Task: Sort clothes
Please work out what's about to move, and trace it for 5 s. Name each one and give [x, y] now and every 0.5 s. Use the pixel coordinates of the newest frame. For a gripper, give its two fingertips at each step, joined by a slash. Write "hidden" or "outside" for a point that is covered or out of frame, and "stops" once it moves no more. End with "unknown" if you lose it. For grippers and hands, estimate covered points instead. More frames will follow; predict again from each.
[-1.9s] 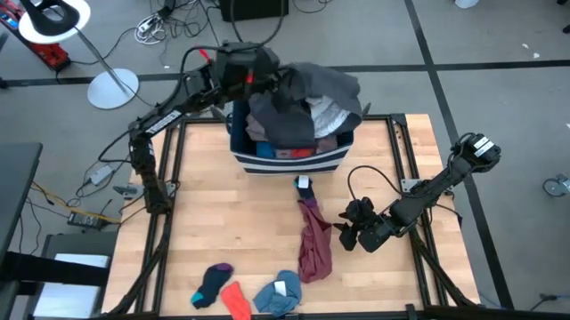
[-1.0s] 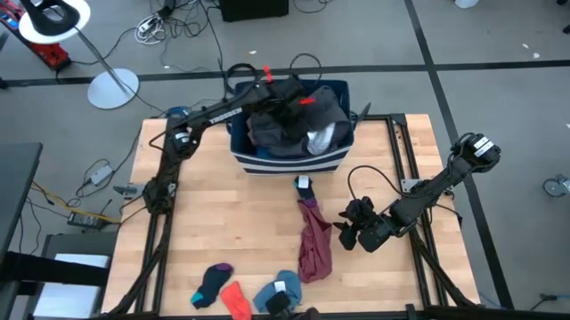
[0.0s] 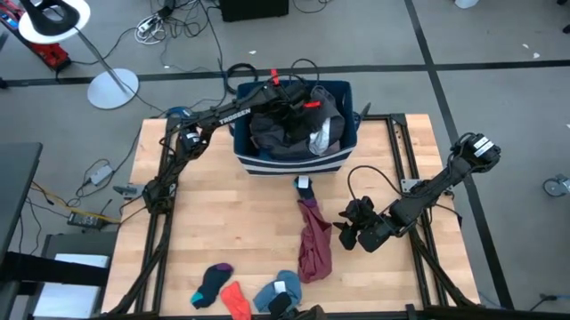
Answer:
robot's left gripper: [293, 128]/[298, 132] [288, 121]/[293, 127] [282, 120]/[286, 127] [285, 153]/[288, 162] [260, 172]/[263, 182] [234, 209]/[235, 216] [224, 234]/[225, 239] [217, 254]/[219, 259] [214, 262]/[217, 268] [215, 269]/[218, 274] [216, 275]/[218, 281]

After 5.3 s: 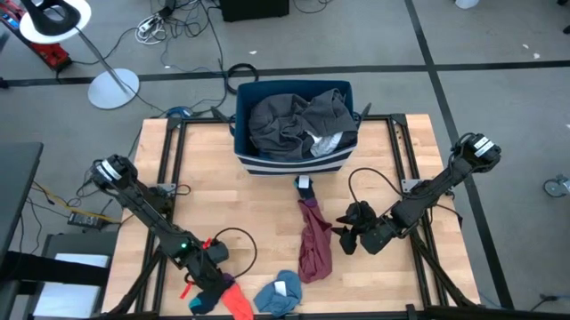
dark sock with teal toe: [211, 292] [213, 283] [221, 247] [234, 198] [248, 156] [262, 114] [262, 109] [260, 113] stops
robot's left gripper: [218, 275]/[220, 281] [217, 270]/[218, 270] [221, 238]/[221, 238] [246, 194]/[246, 194] [264, 135]/[264, 135] [264, 100]/[265, 101] [259, 91]/[264, 97] [268, 114]/[272, 121] [250, 178]/[253, 186] [227, 218]/[231, 226] [230, 262]/[235, 268]

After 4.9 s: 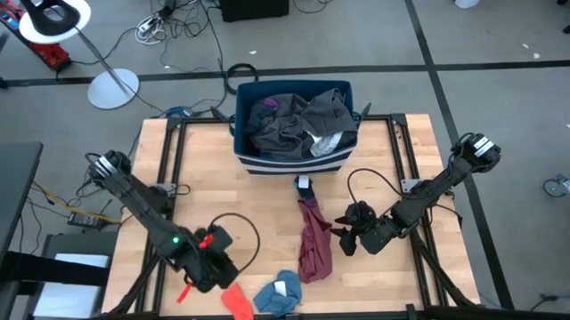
red sock: [237, 302] [237, 302] [237, 302] [235, 294] [231, 272] [246, 236] [260, 169] [271, 111] [280, 112] stops
robot's left gripper: [228, 256]/[233, 262] [231, 280]/[236, 285] [231, 287]/[237, 292] [232, 288]/[232, 288] [225, 264]/[226, 264] [239, 227]/[239, 227] [259, 159]/[259, 160] [265, 93]/[266, 94] [271, 84]/[278, 90] [278, 109]/[284, 117] [269, 169]/[274, 177]

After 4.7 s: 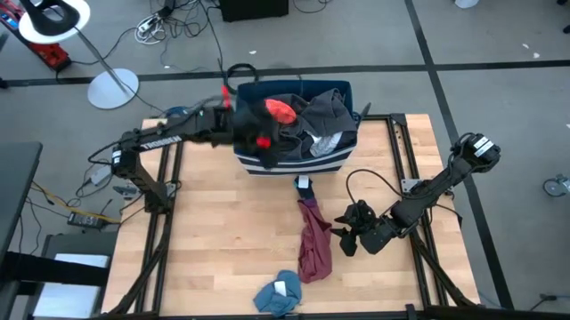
blue sock with white tag: [275, 298] [275, 298] [275, 298] [275, 298] [275, 298] [275, 292] [274, 269] [275, 220] [276, 171] [275, 146] [272, 138]
blue sock: [285, 288] [285, 288] [285, 288] [285, 288] [285, 288] [283, 284] [279, 277] stops
robot's left gripper: [273, 133]/[278, 141] [266, 193]/[272, 202] [265, 245]/[273, 253] [278, 277]/[286, 284] [279, 293]/[286, 298] [281, 297]/[281, 298] [267, 268]/[267, 269] [273, 222]/[273, 222] [274, 161]/[274, 161] [279, 84]/[279, 84] [258, 100]/[258, 100]

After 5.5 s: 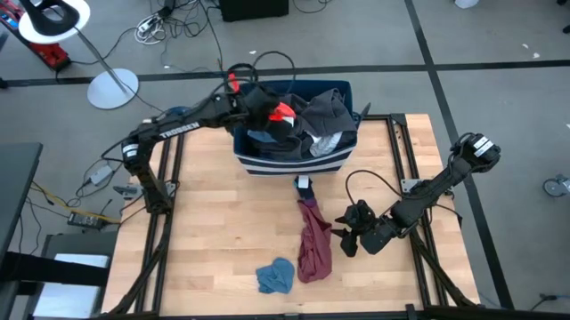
blue sock: [276, 276] [276, 276] [276, 276] [276, 276] [276, 276] [274, 269] [271, 259] [275, 230] [284, 161] [288, 113] [291, 104]
robot's left gripper: [273, 118]/[278, 121] [277, 114]/[284, 119] [276, 169]/[282, 177] [267, 244]/[274, 252] [274, 279]/[281, 285] [275, 279]/[281, 284] [271, 275]/[271, 275] [275, 235]/[275, 235] [279, 163]/[279, 163] [281, 107]/[281, 107] [283, 98]/[291, 104]

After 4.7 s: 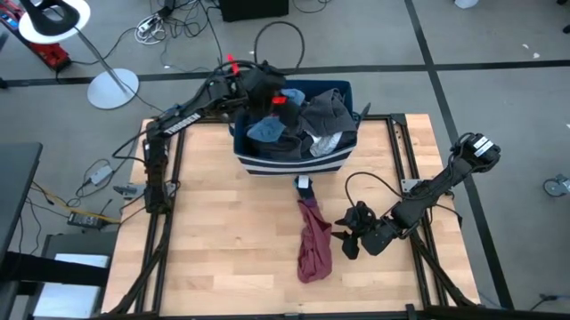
blue sock: [290, 100] [291, 107] [291, 114] stops
maroon garment: [314, 245] [314, 245] [314, 245] [314, 245] [314, 245] [314, 245] [315, 245] [315, 244] [314, 242] [311, 225] [291, 188]
robot's left gripper: [285, 98]/[287, 99] [284, 102]/[293, 108] [287, 157]/[294, 165] [258, 207]/[264, 215] [251, 225]/[255, 231] [240, 227]/[244, 233] [238, 228]/[241, 233] [239, 228]/[242, 233] stops
robot's right gripper: [332, 233]/[336, 224] [332, 233]/[336, 223] [333, 233]/[337, 223] [332, 233]/[336, 224] [326, 235]/[330, 226] [320, 226]/[325, 217] [314, 229]/[320, 221] [317, 231]/[320, 227] [317, 227]/[317, 226] [318, 213]/[318, 212] [300, 168]/[300, 168]

